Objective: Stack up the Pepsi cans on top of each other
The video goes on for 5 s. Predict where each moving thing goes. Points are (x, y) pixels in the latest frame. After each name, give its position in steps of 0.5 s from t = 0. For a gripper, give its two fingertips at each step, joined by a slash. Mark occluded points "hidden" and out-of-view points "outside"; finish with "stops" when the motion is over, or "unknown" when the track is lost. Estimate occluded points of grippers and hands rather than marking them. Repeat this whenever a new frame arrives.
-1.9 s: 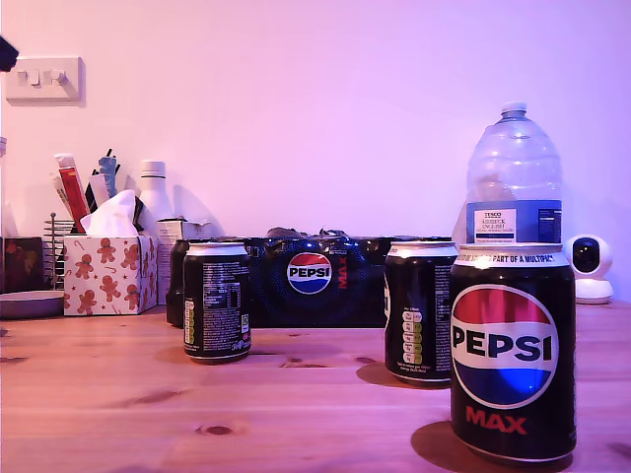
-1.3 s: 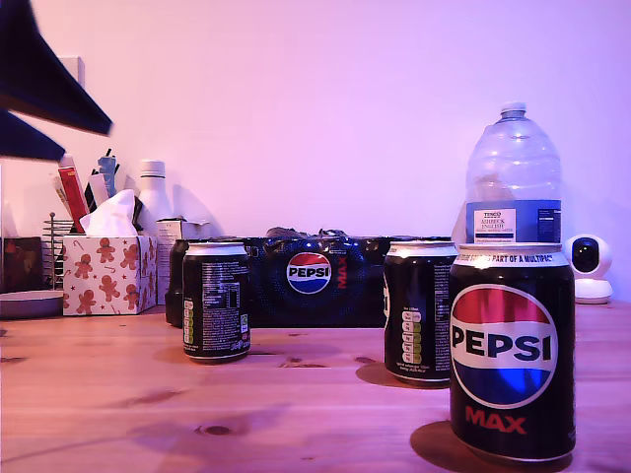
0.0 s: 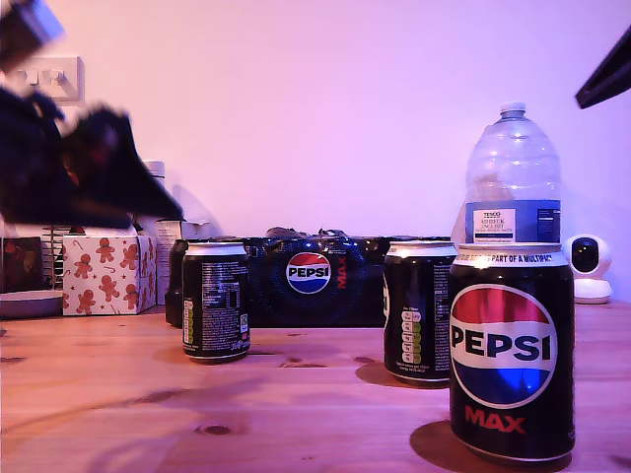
Pepsi Max can: (513, 354) (513, 354) (513, 354) (513, 354) (513, 354) (513, 354) (513, 354) (513, 354) (511, 353) (503, 351) (495, 349)
left gripper: (181, 215)/(129, 223) (199, 265)/(157, 266) (216, 309)/(178, 300) (247, 299)/(205, 293) (268, 299)/(228, 293) (270, 300)/(236, 294) stops
right gripper: (629, 192)/(579, 102) (626, 223)/(550, 125) (620, 232)/(539, 129) (618, 233)/(537, 134) (618, 243)/(530, 161) (539, 329)/(523, 301) (514, 320)/(511, 297) (491, 325)/(502, 304) (469, 345)/(494, 322) (454, 357)/(486, 333) (440, 369)/(479, 344)

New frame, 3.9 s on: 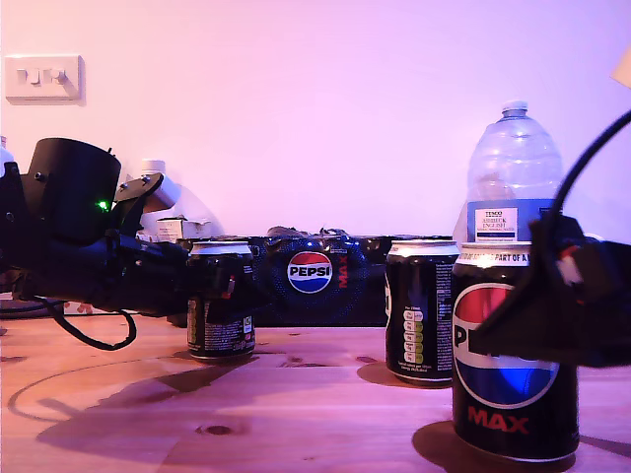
Pepsi Max can: (513, 354) (504, 351) (496, 349) (488, 347) (408, 343) (316, 354) (287, 346) (280, 344) (274, 346) (274, 346) (269, 349)
right gripper: (472, 343)/(495, 319) (457, 355)/(488, 330) (443, 367)/(480, 342) (428, 378)/(473, 353) (351, 371)/(406, 350) (255, 391)/(321, 364) (227, 385)/(296, 361) (220, 383)/(291, 361) (213, 383)/(287, 362) (213, 384)/(287, 363) (206, 388)/(283, 366)

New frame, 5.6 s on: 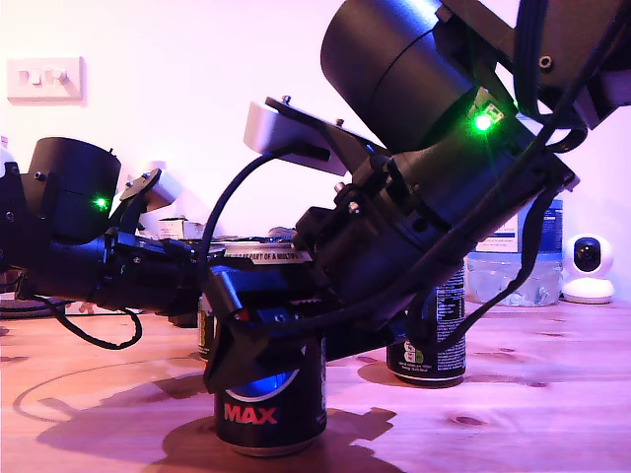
Pepsi Max can: (269, 349) (269, 349) (269, 358) (278, 353) (277, 350) (259, 347) stops
left gripper: (281, 297)/(246, 292) (281, 297)/(246, 292) (281, 297)/(246, 292) (281, 297)/(246, 292) (281, 297)/(246, 292) (281, 297)/(246, 292) (276, 310)/(240, 304) (270, 334)/(234, 325) (265, 353)/(229, 342) stops
right gripper: (207, 387)/(283, 366) (207, 388)/(283, 366) (202, 401)/(283, 375) (213, 396)/(292, 371) (212, 392)/(291, 367) (196, 388)/(275, 366) (196, 388)/(275, 366) (196, 388)/(275, 366) (196, 388)/(276, 366) (194, 376)/(282, 355) (188, 313)/(284, 300)

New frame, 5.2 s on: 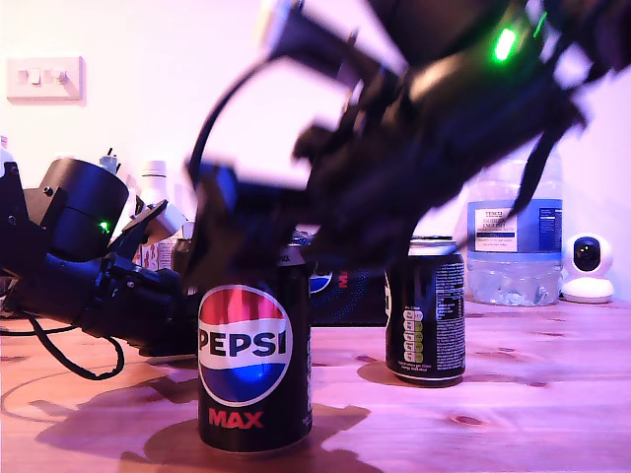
Pepsi Max can: hidden hidden hidden hidden hidden hidden hidden (238, 301) (240, 253) (243, 206) (250, 162)
left gripper: (265, 353)/(229, 342) (265, 353)/(229, 342) (265, 353)/(229, 342) (272, 341)/(235, 332) (281, 324)/(246, 316) (281, 324)/(246, 316) (281, 324)/(246, 316) (282, 320)/(246, 312) (288, 273)/(251, 270) (294, 227)/(255, 229) (305, 181)/(262, 189)
right gripper: (185, 288)/(285, 278) (204, 149)/(305, 169) (238, 106)/(333, 134) (260, 146)/(354, 163) (281, 187)/(371, 194) (292, 191)/(370, 197) (318, 202)/(363, 205) (328, 214)/(373, 216) (380, 206)/(412, 208) (431, 198)/(452, 201) (505, 199)/(518, 202)

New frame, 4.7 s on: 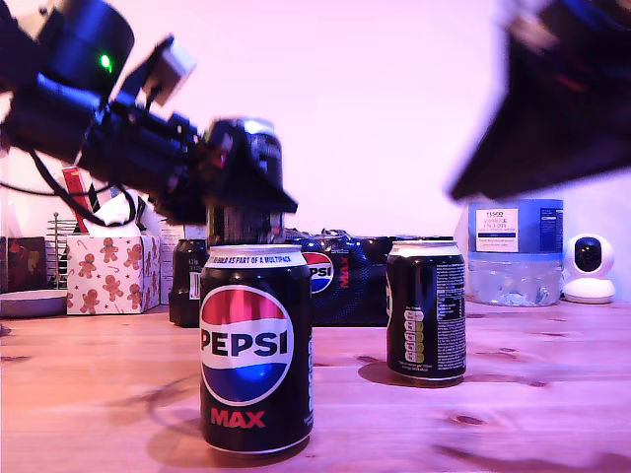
Pepsi Max can: (245, 187) (254, 145) (261, 106) (251, 110) (241, 114) (240, 120) (241, 128) (247, 135) (262, 142) stops
left gripper: (296, 208)/(256, 212) (311, 164)/(266, 174) (322, 125)/(270, 144) (313, 131)/(261, 150) (303, 136)/(251, 156) (303, 144)/(251, 162) (305, 152)/(253, 168) (313, 161)/(260, 175) (327, 169)/(273, 182) (326, 171)/(271, 184) (324, 173)/(270, 186)
right gripper: (452, 195)/(467, 198) (540, 202)/(551, 204) (549, 224)/(560, 225) stops

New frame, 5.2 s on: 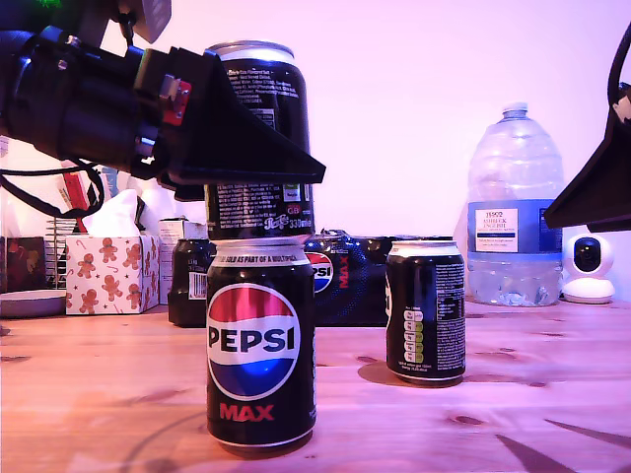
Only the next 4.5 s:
left gripper: (323, 174)/(269, 186) (318, 165)/(254, 180) (314, 143)/(248, 162) (309, 95)/(244, 124) (306, 85)/(249, 111) (310, 94)/(258, 114) (316, 85)/(260, 107) (320, 67)/(256, 93) (320, 12)/(255, 51) outside
right gripper: (547, 223)/(558, 224) (547, 223)/(558, 224) (547, 223)/(558, 224) (547, 223)/(558, 224) (547, 223)/(558, 224) (547, 223)/(558, 224) (547, 223)/(558, 224) (547, 223)/(558, 224) (546, 223)/(557, 224) (532, 183)/(544, 186)

